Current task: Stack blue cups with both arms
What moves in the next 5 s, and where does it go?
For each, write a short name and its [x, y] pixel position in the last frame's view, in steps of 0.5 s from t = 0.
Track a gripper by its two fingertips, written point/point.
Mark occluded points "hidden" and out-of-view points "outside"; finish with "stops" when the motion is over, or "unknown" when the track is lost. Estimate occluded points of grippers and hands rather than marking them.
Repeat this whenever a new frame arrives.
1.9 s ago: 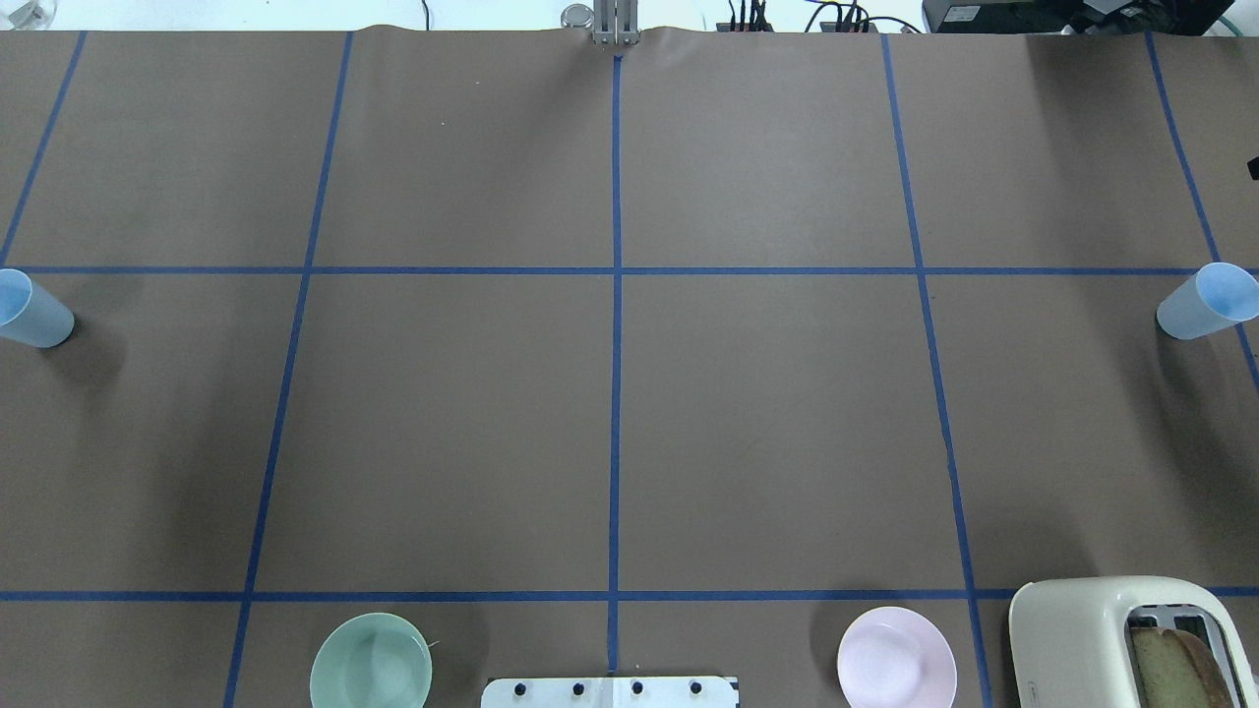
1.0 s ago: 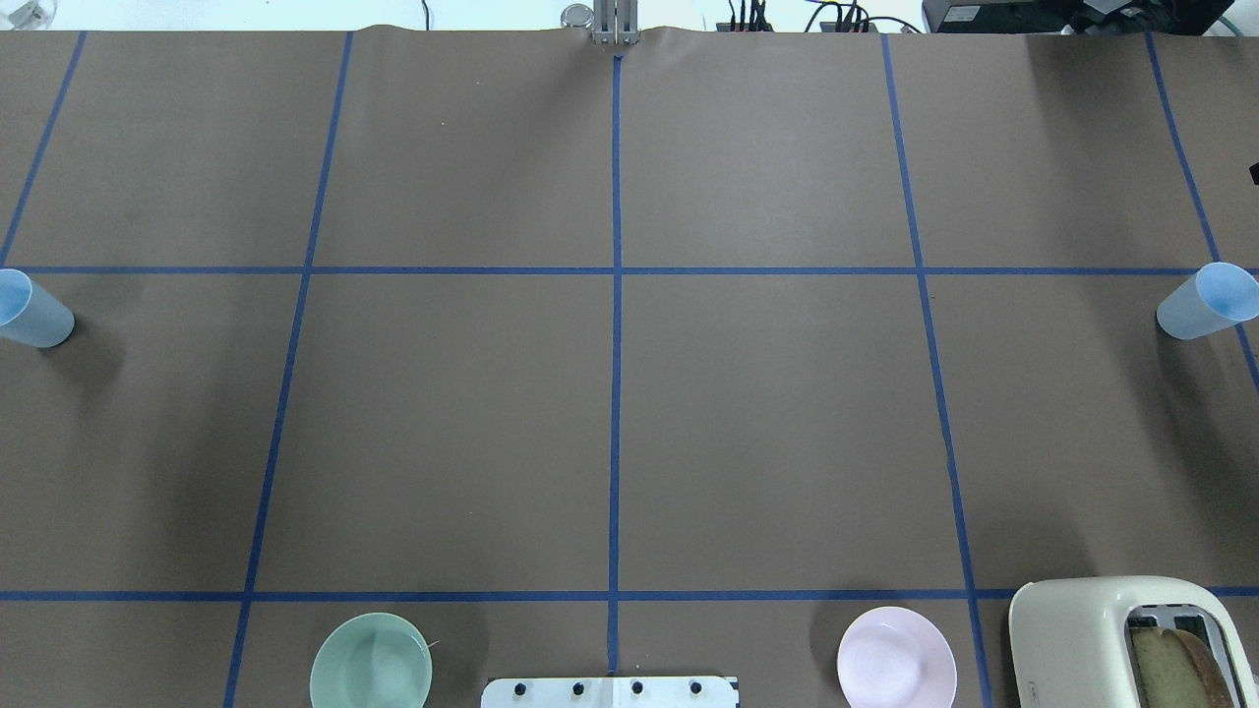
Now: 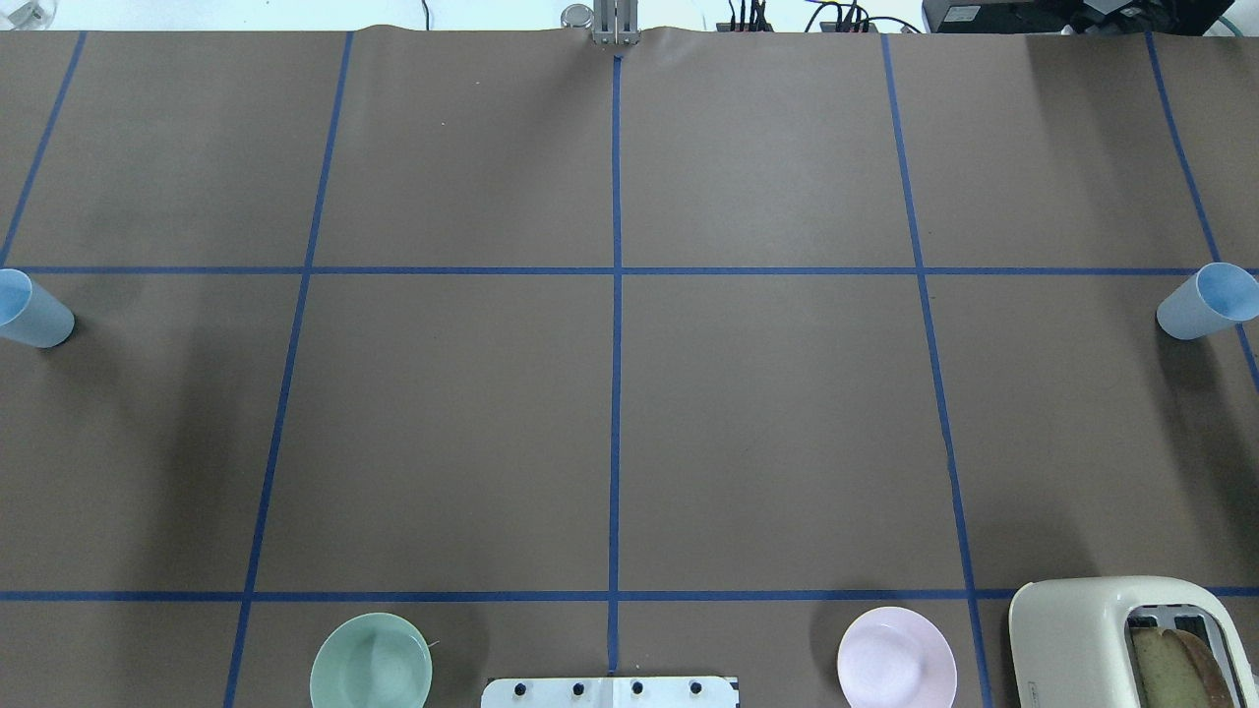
light blue cup: [29, 309] [29, 309] [29, 309] [29, 308] [28, 307] [38, 299] [114, 213] [211, 190] [325, 205] [375, 219] [400, 230]
light blue cup: [1210, 301] [1210, 301] [1210, 301] [1210, 301] [1210, 301] [1210, 301] [1210, 301] [1210, 301] [1210, 301] [1205, 286] [1199, 265]
robot's left gripper: outside outside outside/[4, 291] outside/[1, 299] outside outside [74, 208]/[76, 208] [224, 180]/[227, 180] [310, 200]/[313, 200] [322, 207]/[325, 207] [332, 213]/[335, 213]
robot's right gripper: outside outside outside outside [1257, 214]/outside [1257, 213]/outside outside [1232, 263]/outside [1234, 304]/outside [1235, 306]/outside [1237, 285]/[1239, 284]

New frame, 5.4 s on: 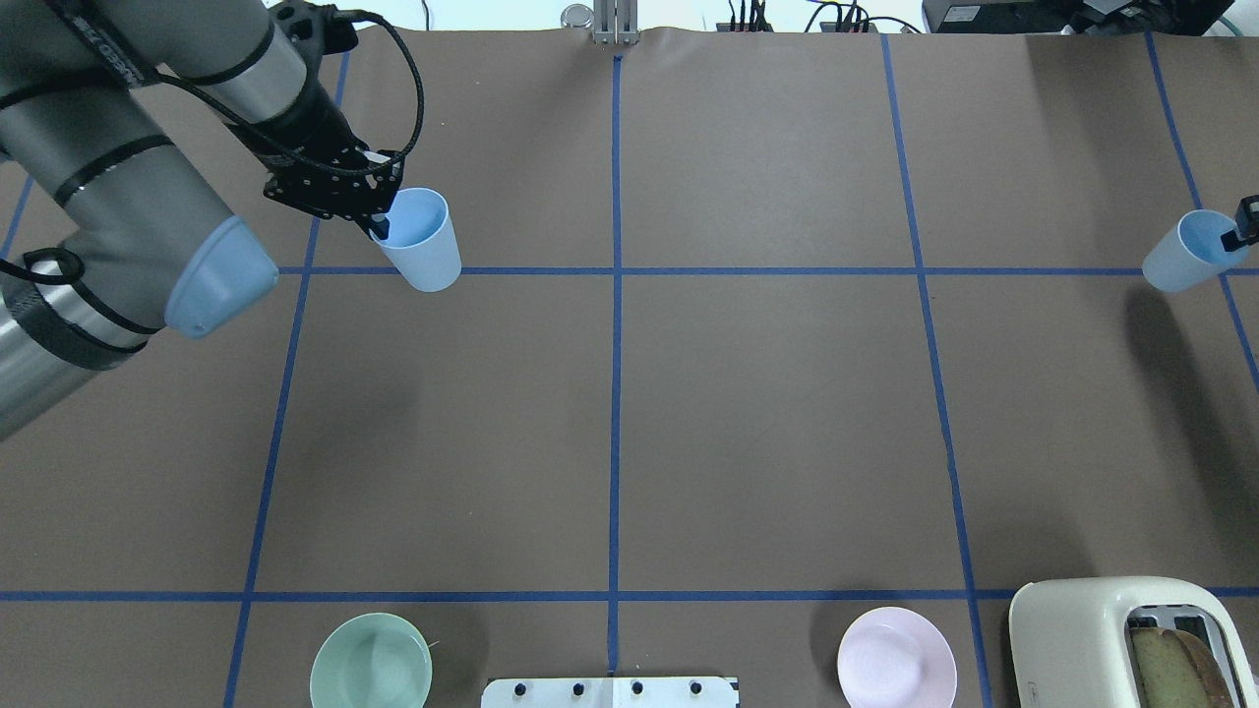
light blue cup: [419, 238] [495, 267] [560, 304] [596, 348] [603, 363] stops
light blue cup: [1194, 250] [1168, 177] [1143, 117] [1124, 86] [1116, 77] [1096, 56] [996, 57] [882, 89] [786, 160] [723, 223] [683, 268]
robot's left gripper: [382, 232]/[385, 231] [481, 265]/[484, 264] [538, 308]/[540, 308] [567, 349]/[570, 349] [575, 358]/[578, 358] [554, 344]/[600, 342] [449, 262]/[521, 261] [319, 187]/[388, 190] [213, 146]/[280, 150] [132, 133]/[198, 140] [63, 135]/[127, 145]
robot's right gripper: [1227, 244]/[1229, 244] [1200, 155]/[1202, 155] [1169, 95]/[1172, 95] [1161, 77]/[1163, 77] [1161, 75]/[1163, 75] [1134, 48]/[1136, 49] [1035, 41]/[1037, 42] [915, 88]/[918, 89] [820, 161]/[823, 162] [746, 233]/[749, 234] [687, 288]/[690, 289]

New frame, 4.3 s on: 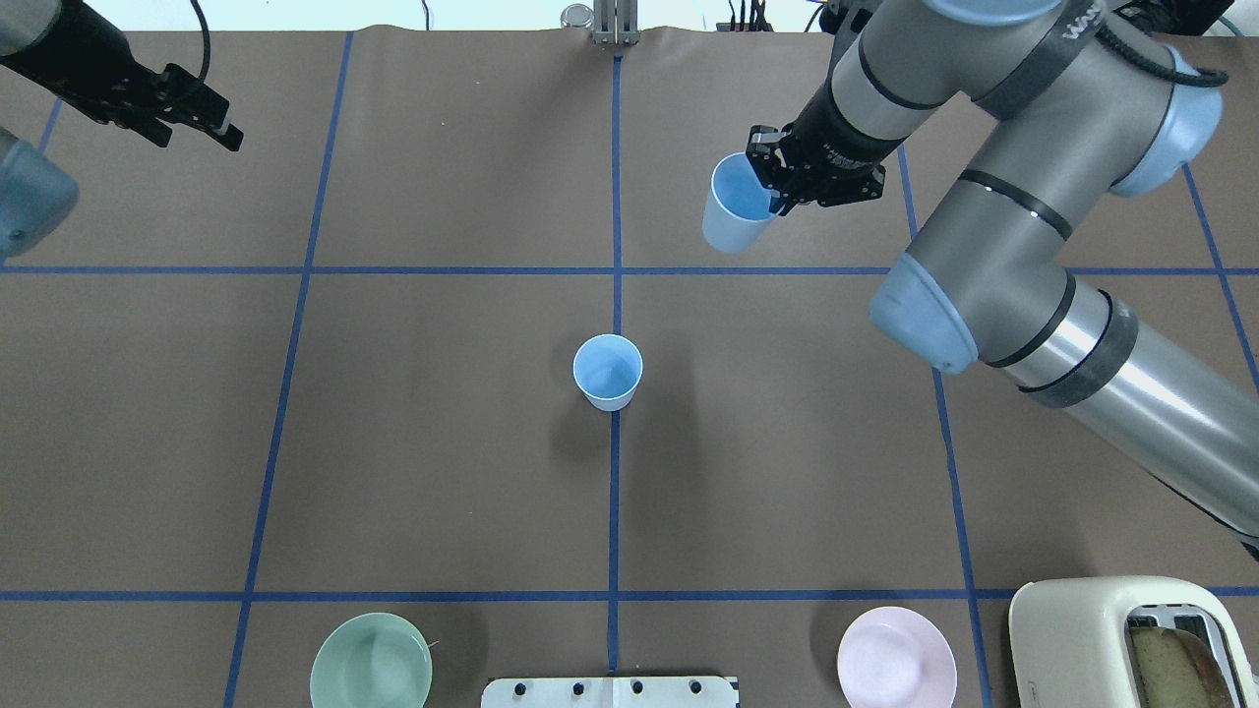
light blue cup: [742, 203] [701, 247] [661, 292] [621, 337] [611, 359] [611, 362] [617, 350] [619, 342] [613, 345] [610, 357] [607, 368]
robot's left gripper: [172, 138]/[239, 143] [90, 134]/[154, 143] [44, 133]/[108, 144] stops
robot's right gripper: [779, 203]/[781, 204] [708, 264]/[711, 264] [671, 313]/[674, 314] [652, 348]/[655, 348] [646, 372]/[649, 372] [645, 374]/[648, 374] [655, 353]/[658, 354] [654, 347]/[657, 347] [649, 348]/[651, 348] stops

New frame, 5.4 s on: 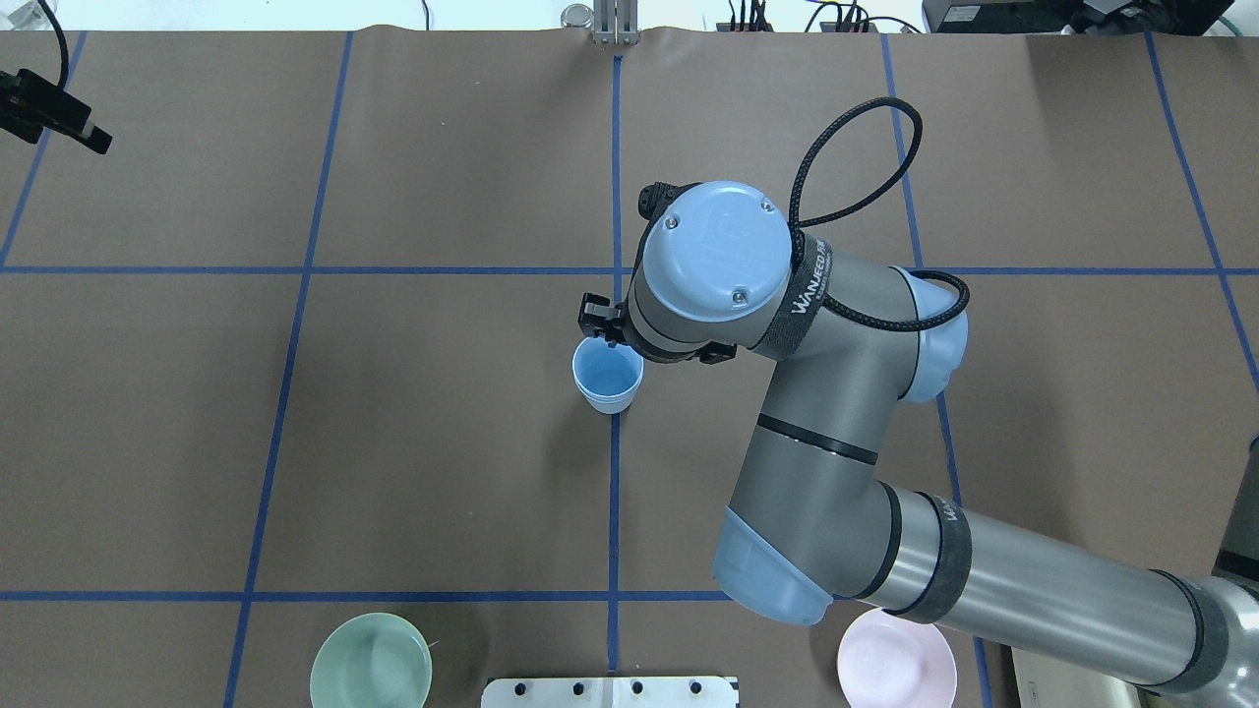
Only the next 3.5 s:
robot's left gripper: [41, 135]/[104, 145] [40, 134]/[103, 145] [16, 129]/[79, 139] outside/[43, 132] outside outside outside outside
robot's right gripper: [620, 340]/[669, 351] [631, 302]/[714, 316] [748, 218]/[831, 227] [885, 170]/[968, 175] [1036, 151]/[1120, 148] [1200, 141]/outside outside outside

